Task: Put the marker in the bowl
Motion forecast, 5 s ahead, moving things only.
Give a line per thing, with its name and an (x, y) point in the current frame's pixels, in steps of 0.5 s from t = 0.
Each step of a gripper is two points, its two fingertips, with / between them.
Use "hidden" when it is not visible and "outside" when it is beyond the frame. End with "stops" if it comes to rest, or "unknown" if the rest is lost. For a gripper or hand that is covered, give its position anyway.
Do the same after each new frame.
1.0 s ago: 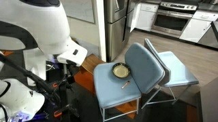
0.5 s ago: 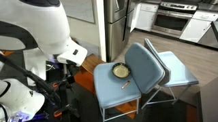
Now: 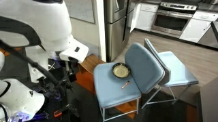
orange marker: (126, 85) (126, 85) (126, 85) (126, 85) (126, 85) (126, 85) (126, 85) (126, 85) (126, 86) (127, 84) (123, 76)
gripper: (74, 79)/(68, 66) (96, 67)/(88, 59) (115, 72)/(106, 66) (122, 80)/(113, 74) (126, 83)/(118, 78) (127, 86)/(119, 81) (128, 88)/(121, 84) (126, 89)/(121, 86) (125, 88)/(124, 87) (130, 89)/(129, 88) (126, 80)/(125, 79)

